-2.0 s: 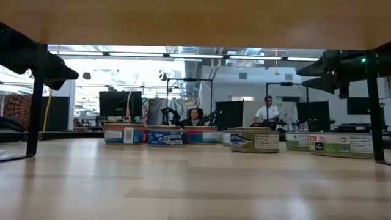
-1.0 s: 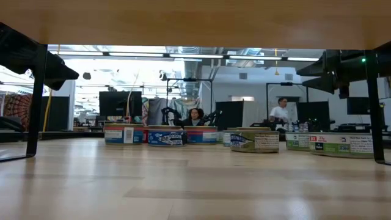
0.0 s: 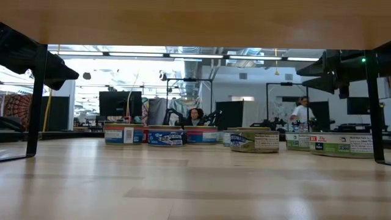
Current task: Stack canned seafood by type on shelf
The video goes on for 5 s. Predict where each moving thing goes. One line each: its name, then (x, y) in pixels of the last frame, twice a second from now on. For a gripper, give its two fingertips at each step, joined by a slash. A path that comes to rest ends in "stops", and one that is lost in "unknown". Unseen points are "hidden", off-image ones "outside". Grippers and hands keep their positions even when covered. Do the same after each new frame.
blue and red tuna can: (257, 135) (257, 135) (257, 135) (257, 135) (257, 135) (257, 135) (257, 135) (256, 135) (257, 136) (268, 136) (266, 136)
left gripper: (79, 76)/(78, 74) (90, 67)/(75, 50) (95, 62)/(88, 48) (101, 62)/(100, 50) (111, 70)/(114, 62) (128, 73)/(133, 69) (149, 81)/(153, 76) (161, 83)/(164, 77) (166, 82)/(169, 75) (166, 83)/(168, 76) (164, 85)/(167, 79)
right gripper: (296, 73)/(302, 84) (296, 73)/(302, 84) (296, 73)/(302, 84) (291, 81)/(296, 92) (273, 92)/(278, 99) (265, 113)/(270, 119) (263, 115)/(268, 120) (261, 121)/(267, 125) (262, 127)/(269, 130) (273, 128)/(279, 130) (265, 126)/(271, 129)

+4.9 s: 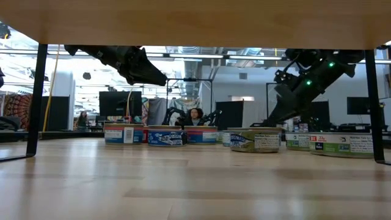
blue and red tuna can: (266, 136) (266, 136) (266, 136) (266, 136) (271, 132) (278, 129) (282, 130) (283, 130) (285, 130) (283, 130) (281, 129)
left gripper: (164, 86)/(167, 79) (165, 84)/(167, 78) (165, 84)/(167, 78) (165, 84)/(167, 78) (165, 84)/(167, 78) (165, 85)/(167, 78) (166, 84)/(168, 77) (167, 79)/(171, 71) stops
right gripper: (262, 125)/(268, 128) (276, 127)/(283, 131) (273, 126)/(279, 129) (269, 126)/(275, 129) (281, 129)/(289, 132) (290, 126)/(297, 128) (282, 106)/(288, 108) (270, 111)/(289, 108) (273, 125)/(294, 123) (273, 120)/(293, 121) (271, 122)/(290, 122)

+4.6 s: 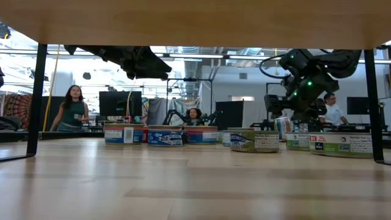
blue and red tuna can: (282, 130) (280, 129) (278, 128) (262, 79) hidden hidden hidden hidden hidden hidden hidden
left gripper: (167, 78)/(172, 70) (166, 80)/(170, 72) (166, 82)/(169, 74) (162, 51)/(166, 48) outside outside outside outside outside outside outside
right gripper: (273, 119)/(293, 121) (271, 123)/(289, 123) (269, 128)/(286, 125) (259, 75)/(271, 76) outside outside outside outside outside outside outside

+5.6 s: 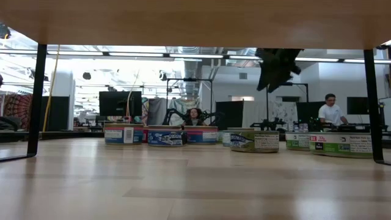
light blue seafood tin: (240, 139) (240, 139) (240, 139) (240, 139) (240, 139) (244, 139) (257, 132) (268, 126) stops
right gripper: (258, 90)/(269, 93) (262, 101)/(272, 104) (266, 111)/(275, 114) (264, 108)/(272, 114) (251, 124)/(260, 128) (254, 134)/(261, 137) (267, 133)/(273, 136) (276, 124)/(282, 126) (267, 90)/(276, 94) (258, 88)/(266, 89) (254, 86)/(271, 89)

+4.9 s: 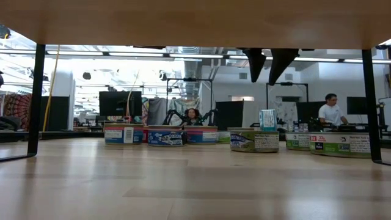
light blue seafood tin: (268, 126) (268, 126) (268, 126) (267, 126) (266, 123) (256, 63) hidden hidden hidden hidden hidden
right gripper: (254, 82)/(271, 86) (254, 100)/(273, 104) (255, 104)/(278, 106) (257, 116)/(279, 119) (258, 113)/(276, 117) (248, 50)/(266, 55) outside outside outside outside outside

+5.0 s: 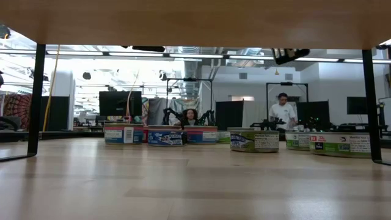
green and white seafood tin: (232, 137) (232, 137) (232, 137) (232, 137) (232, 137) (232, 137) (233, 137) (235, 138) (236, 138) (235, 138) (243, 138)
left gripper: (163, 51)/(165, 48) (163, 51)/(165, 48) (163, 51)/(165, 48) (162, 53)/(164, 49) (157, 59)/(161, 55) (150, 62)/(155, 58) (145, 56)/(148, 52) (146, 56)/(150, 53) (159, 66)/(162, 62) (166, 70)/(169, 66) (164, 77)/(168, 72)
right gripper: outside outside outside outside (237, 92)/(244, 98) (238, 119)/(245, 123) (239, 127)/(248, 130) (240, 126)/(250, 129) (243, 111)/(252, 115) (242, 127)/(250, 130) (252, 132)/(261, 135)

